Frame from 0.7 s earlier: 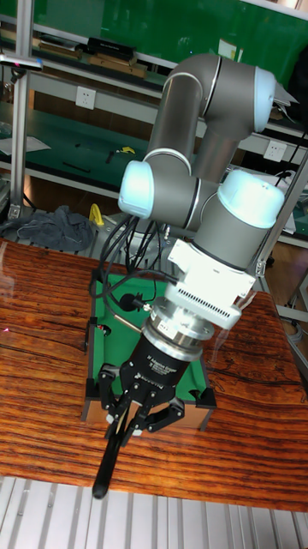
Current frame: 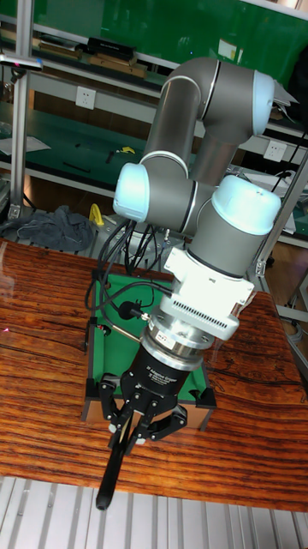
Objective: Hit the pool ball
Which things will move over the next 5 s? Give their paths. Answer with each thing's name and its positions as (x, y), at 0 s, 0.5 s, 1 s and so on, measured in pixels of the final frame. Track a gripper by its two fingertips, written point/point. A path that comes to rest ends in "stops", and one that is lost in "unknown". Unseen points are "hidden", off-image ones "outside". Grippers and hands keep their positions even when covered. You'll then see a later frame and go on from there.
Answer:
wooden pool cue with black handle: (127, 422) (130, 420) (134, 419) (141, 419) (150, 418) (156, 416) (157, 415) (156, 414) (156, 410) (158, 406) (159, 402)
black two-finger gripper: (110, 447)/(128, 454) (114, 446)/(132, 453) (119, 444)/(136, 452) (124, 445)/(141, 452) (133, 444)/(149, 452) (138, 442)/(155, 450) (138, 440)/(155, 448) (137, 437)/(153, 447) (137, 434)/(153, 443) (138, 429)/(155, 439) (140, 425)/(156, 434)

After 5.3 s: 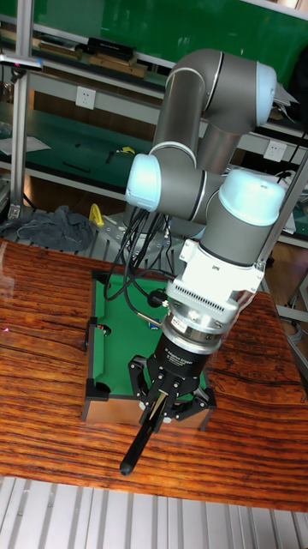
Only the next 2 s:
wooden pool cue with black handle: (160, 400) (162, 416) (194, 447) (234, 482) (257, 503)
black two-finger gripper: (141, 423)/(156, 432) (140, 424)/(165, 437) (143, 427)/(163, 437) (148, 431)/(158, 436) (150, 433)/(155, 436)

